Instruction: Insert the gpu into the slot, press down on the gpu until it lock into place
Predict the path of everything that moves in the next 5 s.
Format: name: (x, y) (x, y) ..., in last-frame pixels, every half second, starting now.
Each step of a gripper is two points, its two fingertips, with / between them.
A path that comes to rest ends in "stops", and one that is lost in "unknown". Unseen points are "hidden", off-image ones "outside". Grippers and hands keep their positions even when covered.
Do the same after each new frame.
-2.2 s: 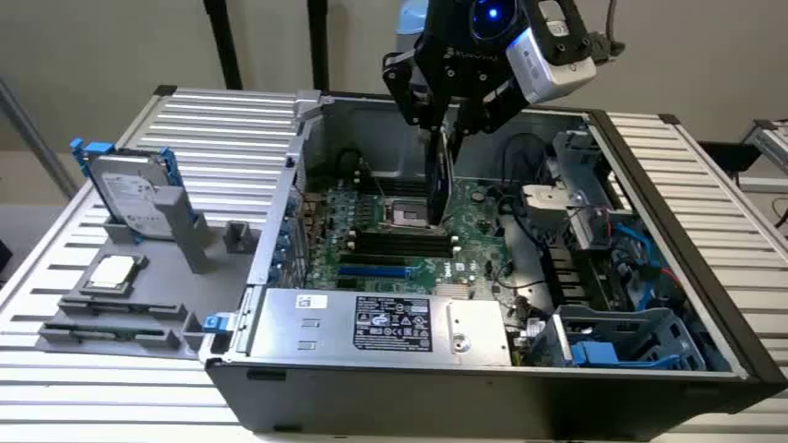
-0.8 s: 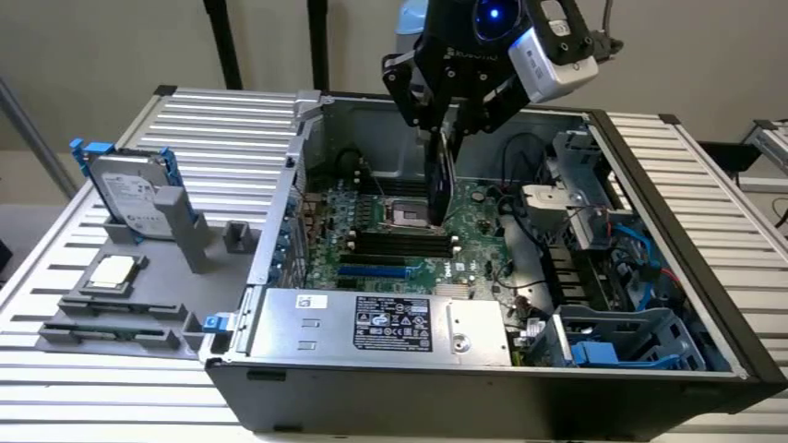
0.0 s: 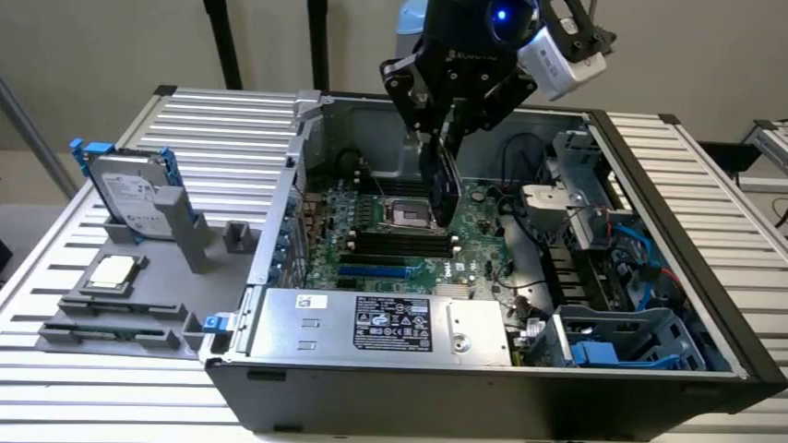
graphics card: (438, 171) (436, 170) (433, 170) (430, 169) (427, 169) (425, 168) (423, 167) (420, 166) stops

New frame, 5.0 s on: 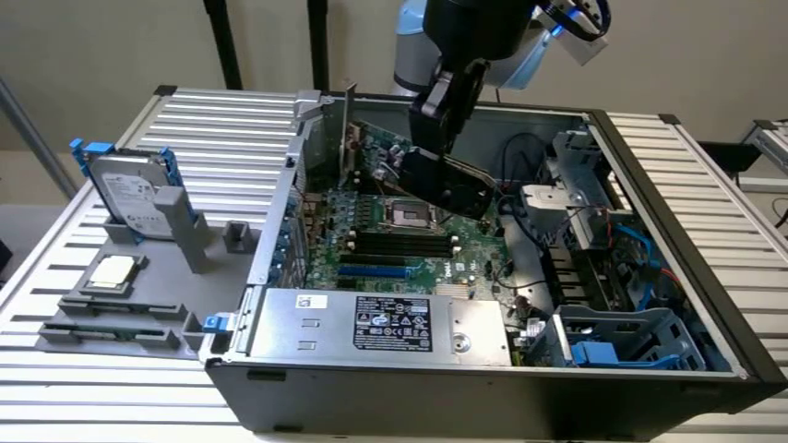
graphics card: (416, 166) (416, 166) (415, 166) (414, 163) (413, 162) (411, 161) (408, 164) (404, 169) (401, 174) (398, 180) (396, 186)
gripper: (434, 162)/(427, 170) (433, 162)/(428, 171) (432, 160)/(428, 170) (431, 157)/(428, 167) (429, 153)/(427, 164) (427, 153)/(426, 163) (424, 155)/(424, 166) (416, 160)/(416, 171) (414, 166)/(414, 177) (411, 172)/(411, 183) (410, 179)/(410, 190)

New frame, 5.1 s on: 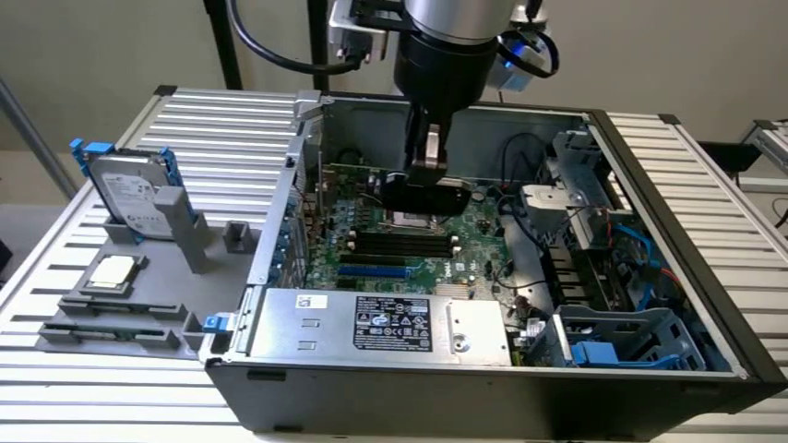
graphics card: (395, 187) (394, 192) (394, 199) (394, 206) (394, 207) (394, 208) (394, 208) (390, 213) (384, 220) (379, 226) (376, 232)
gripper: (410, 180)/(410, 191) (409, 186)/(409, 197) (408, 192)/(408, 204) (407, 199)/(408, 210) (407, 200)/(407, 212) (407, 200)/(407, 212) (407, 201)/(407, 212) (404, 206)/(404, 217) (398, 212)/(398, 223) (392, 219)/(392, 230) (388, 225)/(388, 236)

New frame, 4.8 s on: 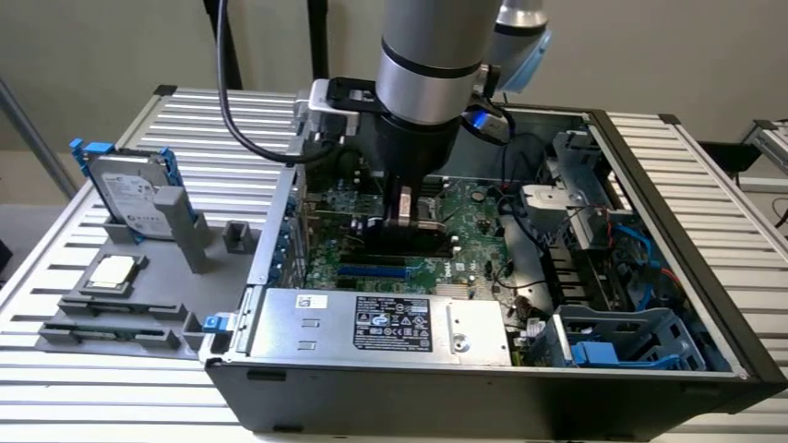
graphics card: (377, 230) (374, 235) (373, 240) (372, 244) (371, 246) stops
gripper: (390, 223)/(390, 234) (387, 228)/(386, 239) (386, 233)/(386, 244) (385, 237)/(385, 248) (384, 239)/(384, 250) stops

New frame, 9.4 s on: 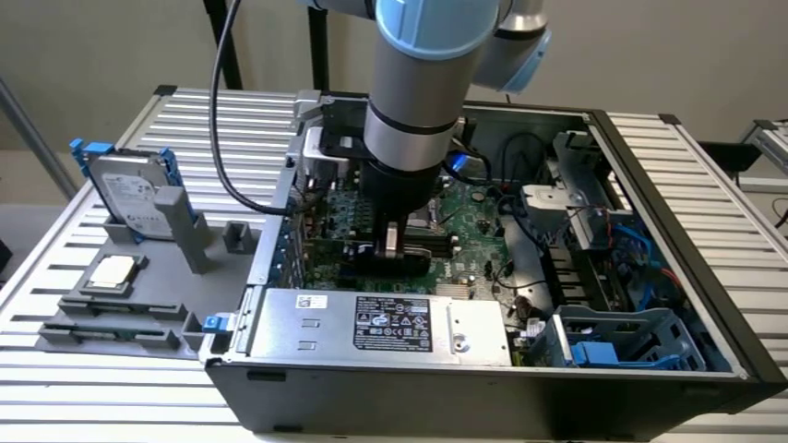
gripper: (380, 246)/(379, 261) (380, 234)/(380, 250) (381, 225)/(380, 234) (376, 226)/(376, 227) (376, 226)/(376, 227) (376, 226)/(376, 227) (376, 226)/(376, 227) (376, 226)/(376, 227) (368, 226)/(368, 227) (349, 227)/(349, 227) (338, 228)/(338, 228)

